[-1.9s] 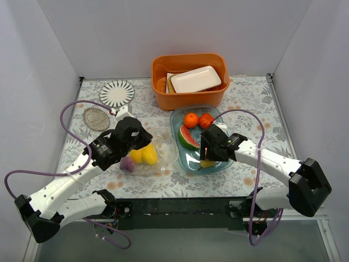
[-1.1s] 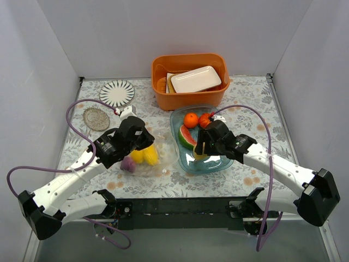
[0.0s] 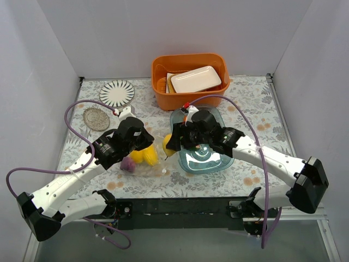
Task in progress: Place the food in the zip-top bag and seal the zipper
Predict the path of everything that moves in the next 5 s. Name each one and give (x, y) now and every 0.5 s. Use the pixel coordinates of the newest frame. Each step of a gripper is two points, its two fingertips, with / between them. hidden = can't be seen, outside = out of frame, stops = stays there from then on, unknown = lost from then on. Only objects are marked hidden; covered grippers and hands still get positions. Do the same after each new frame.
clear zip-top bag: (150, 153) (150, 153) (148, 152) (141, 148) (143, 153) stops
yellow pear: (170, 145) (164, 148) (156, 150) (153, 146) (155, 153) (154, 155) stops
green lime: hidden hidden hidden hidden (210, 136) (210, 136) (210, 136) (210, 135) (207, 137) (204, 141) (202, 145)
purple onion: (128, 164) (128, 164) (127, 163) (126, 163) (124, 167) stops
yellow starfruit: (150, 154) (149, 155) (146, 154) (141, 149) (142, 155) stops
yellow lemon: (137, 156) (137, 156) (135, 154) (131, 152) (130, 157) stops
robot's left gripper: (152, 138)/(153, 137) (152, 139)/(153, 138) (145, 135)/(146, 135) (135, 133)/(136, 133) (140, 136)/(141, 135) (140, 137)/(141, 136) (143, 136)/(144, 136) stops
robot's right gripper: (167, 146)/(178, 143) (160, 150)/(171, 146) (148, 154)/(159, 147) (155, 143)/(168, 135) (185, 132)/(203, 130) (199, 131)/(216, 130) (201, 130)/(219, 133) (204, 134)/(218, 136) (203, 134)/(216, 135) (200, 141)/(212, 141) (197, 144)/(209, 143)

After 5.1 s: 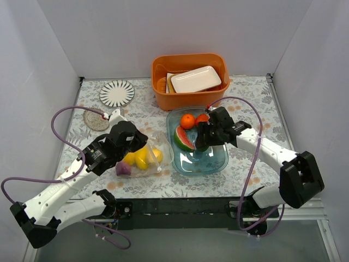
green lime: (202, 145) (191, 144) (165, 148) (154, 149) (145, 150) (134, 157) stops
red-orange ribbed tomato: (203, 121) (203, 121) (203, 121) (203, 121) (203, 121) (203, 121) (203, 121) (202, 122) (202, 123) hidden (199, 129)
purple onion: (123, 169) (123, 169) (124, 169) (125, 167) (129, 164) stops
robot's right gripper: (197, 144)/(209, 143) (186, 145)/(198, 142) (162, 151)/(172, 146) (150, 153)/(159, 148) (143, 153)/(152, 147) (149, 145)/(161, 137) (183, 131)/(200, 129) (192, 123)/(209, 119) (193, 126)/(207, 117) (196, 129)/(205, 122) (196, 131)/(206, 126)

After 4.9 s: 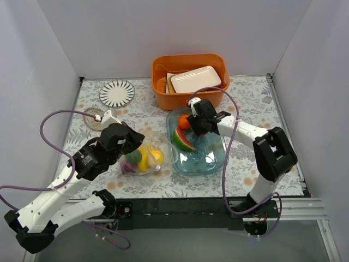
red-orange ribbed tomato: (201, 128) (191, 132) (182, 136) (170, 141) (159, 143) (156, 144) (153, 144) (151, 145) (146, 144) stops
robot's right gripper: (197, 132)/(206, 126) (193, 135)/(203, 131) (178, 142)/(185, 136) (164, 156)/(171, 150) (155, 150)/(162, 143) (150, 149)/(157, 143) (144, 148)/(157, 139) (151, 141)/(154, 139) (154, 149)/(157, 147) (162, 143)/(167, 139) (183, 136)/(197, 132)

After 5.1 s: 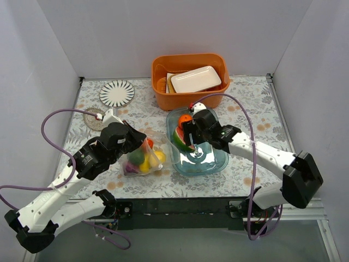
watermelon slice: (183, 140) (183, 141) (183, 141) (182, 140) (184, 145) (186, 146) (186, 145) (186, 144) (187, 134) (176, 141) (173, 163)
round orange fruit: (185, 121) (185, 122) (184, 124) hidden (185, 123) (185, 122) (188, 120) (196, 120) hidden (197, 121) (197, 120)
robot's right gripper: (184, 139)/(198, 134) (182, 149)/(194, 141) (179, 149)/(188, 142) (180, 145)/(184, 142) (183, 144)/(183, 144) (180, 151)/(189, 145) (181, 152)/(190, 146) (183, 152)/(191, 147) (185, 144)/(193, 139) (177, 152)/(183, 146) (178, 172)/(180, 166)

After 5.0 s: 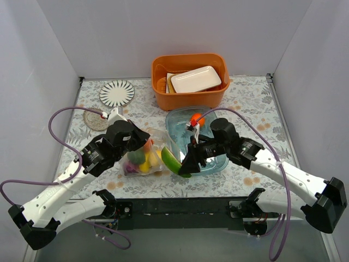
watermelon slice: (174, 163) (166, 161) (156, 157) (152, 156) (150, 157) (152, 158) stops
robot's right gripper: (178, 171)/(180, 165) (168, 166)/(171, 161) (156, 155)/(161, 150) (151, 157)/(157, 151) (148, 164)/(154, 156) (154, 156)/(162, 147) (176, 134)/(191, 126) (187, 134)/(203, 130) (189, 130)/(205, 127) (187, 122)/(203, 119) (192, 121)/(202, 119)

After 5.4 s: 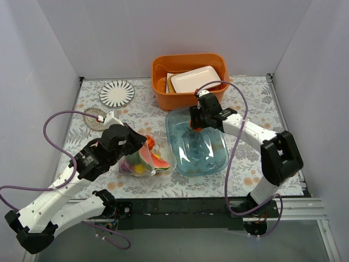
green lime: (133, 157) (134, 157) (134, 157) (135, 157) (135, 157) (136, 157) (138, 156) (140, 155) (140, 156) (137, 157) (134, 158)
watermelon slice: (153, 159) (153, 158) (154, 157) (154, 156) (156, 156) (156, 156) (154, 159) (152, 161) (149, 160) (145, 156) (141, 153)
round orange fruit: (197, 124) (185, 132) (171, 144) (159, 149) (155, 146) (154, 144) (157, 142) (160, 139) (156, 138) (145, 136) (135, 135)
purple onion: (127, 165) (127, 165) (128, 165) (129, 166) (130, 166) (131, 166) (134, 165) (136, 164) (138, 165) (140, 168) (141, 171)
yellow starfruit: (140, 164) (140, 164) (140, 164) (142, 164) (143, 164) (143, 164) hidden hidden hidden hidden (149, 161)
robot's left gripper: (144, 138)/(145, 137) (146, 137)/(147, 136) (147, 136)/(148, 136) (146, 136)/(147, 136) (144, 135)/(145, 135) (144, 135)/(145, 134) (144, 135)/(145, 134) (150, 137)/(150, 136) (163, 141)/(163, 140) (133, 121)/(134, 120) (132, 133)/(133, 132)
robot's right gripper: (192, 125)/(203, 122) (185, 133)/(194, 130) (165, 152)/(173, 146) (157, 153)/(166, 147) (151, 148)/(164, 139) (174, 151)/(185, 145) (176, 156)/(181, 154) (173, 150)/(173, 150) (168, 142)/(168, 142) (148, 124)/(148, 124) (138, 128)/(138, 128)

